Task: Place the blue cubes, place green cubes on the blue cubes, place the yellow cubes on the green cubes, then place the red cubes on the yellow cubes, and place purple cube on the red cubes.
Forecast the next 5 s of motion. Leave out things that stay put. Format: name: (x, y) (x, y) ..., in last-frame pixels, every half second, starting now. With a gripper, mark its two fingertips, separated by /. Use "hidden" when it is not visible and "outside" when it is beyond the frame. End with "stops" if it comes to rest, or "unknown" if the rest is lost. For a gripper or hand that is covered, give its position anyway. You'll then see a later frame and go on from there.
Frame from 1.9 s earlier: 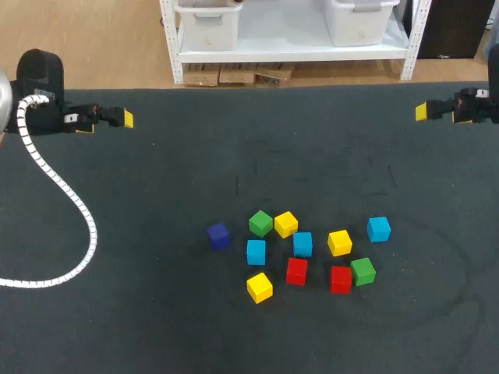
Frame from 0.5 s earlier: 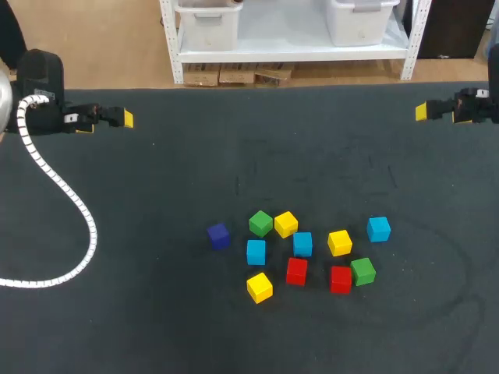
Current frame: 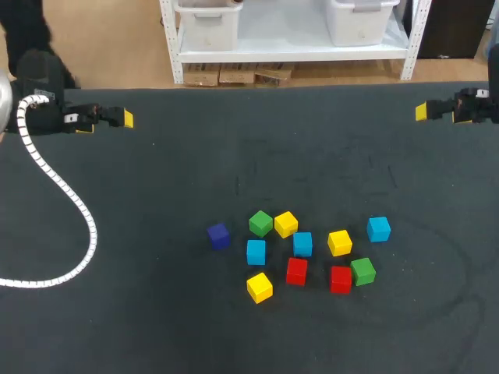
light blue cube: (378, 229) (378, 229) (378, 229) (378, 229) (379, 230) (379, 230) (373, 215) (368, 199) (360, 187) (349, 179) (336, 174)
robot's right gripper: (420, 117)/(454, 119) (420, 117)/(454, 119) (404, 123)/(438, 111) (388, 174)/(416, 151) (378, 212)/(415, 197) (371, 231)/(410, 215) (375, 235)/(399, 224) (374, 226)/(383, 217) (365, 187)/(367, 176) (361, 185)/(356, 173) (346, 176)/(341, 165)

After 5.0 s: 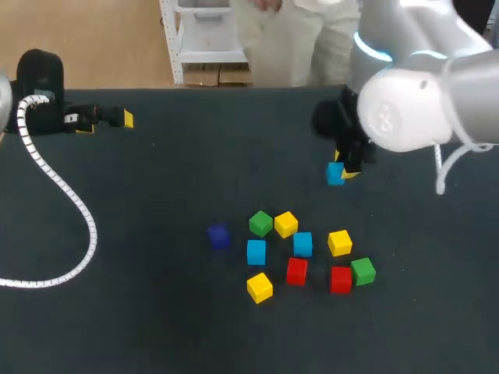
robot's right gripper: (346, 176)/(341, 165) (342, 172)/(339, 162) (341, 174)/(335, 157) (340, 170)/(336, 139) (339, 167)/(334, 136) (334, 227)/(328, 191) (326, 252)/(318, 217) (319, 264)/(312, 231) (314, 255)/(311, 240) (316, 240)/(316, 239) (304, 250)/(310, 226)

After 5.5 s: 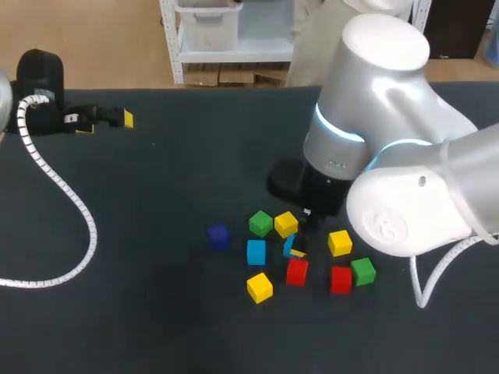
light blue cube: (294, 246) (295, 242) (311, 214) (319, 188) (311, 173) (313, 169) stops
robot's right gripper: (298, 254)/(305, 229) (297, 250)/(300, 237) (327, 221)/(324, 208) (326, 193)/(322, 181) (319, 177)/(316, 166) (319, 173)/(317, 163) (317, 169)/(316, 159) (319, 169)/(318, 159) (320, 172)/(318, 162) (320, 174)/(318, 162) (317, 176)/(313, 147)

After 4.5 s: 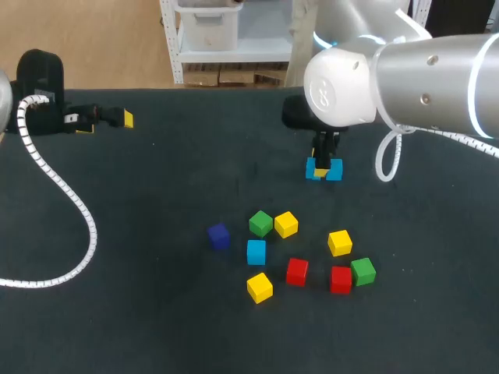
robot's right gripper: (320, 174)/(318, 162) (317, 176)/(313, 147) (316, 173)/(313, 147) (315, 169)/(314, 156) (315, 170)/(313, 160) (317, 173)/(316, 163) (316, 176)/(315, 166) (316, 175)/(314, 165) (315, 173)/(313, 163) (314, 172)/(313, 162) (312, 173)/(311, 144)

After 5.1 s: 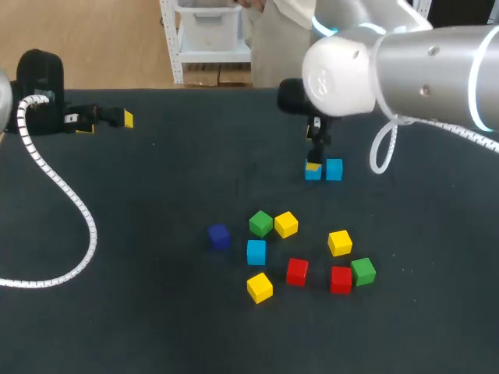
robot's left gripper: (92, 128)/(128, 123) (92, 128)/(128, 123) (92, 128)/(128, 123) (92, 128)/(128, 123) (92, 128)/(128, 123) (92, 128)/(128, 123) (92, 128)/(128, 123) (97, 131)/(134, 131) (149, 134)/(186, 154) (189, 163)/(214, 198) (223, 186)/(225, 225)
robot's right gripper: (312, 167)/(312, 138) (324, 133)/(331, 106) (354, 107)/(367, 83) (386, 99)/(407, 82) (410, 94)/(435, 82) (417, 94)/(442, 82) stops

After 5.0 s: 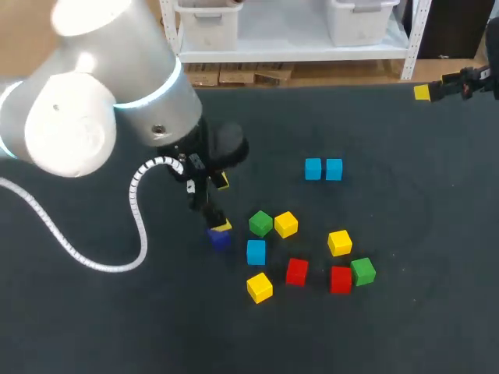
light blue cube: (256, 252) (256, 252) (256, 252) (256, 252) (256, 252) (256, 252) (256, 250) (253, 246) (247, 227) (252, 190) (267, 170)
robot's left gripper: (223, 186)/(225, 225) (231, 186)/(233, 223) (229, 189)/(230, 226) (243, 199)/(244, 237) (248, 214)/(250, 254) (249, 222)/(249, 261) (254, 235)/(253, 255) (251, 238)/(251, 252) (239, 216)/(238, 229) (252, 178)/(249, 190) (269, 158)/(269, 168)

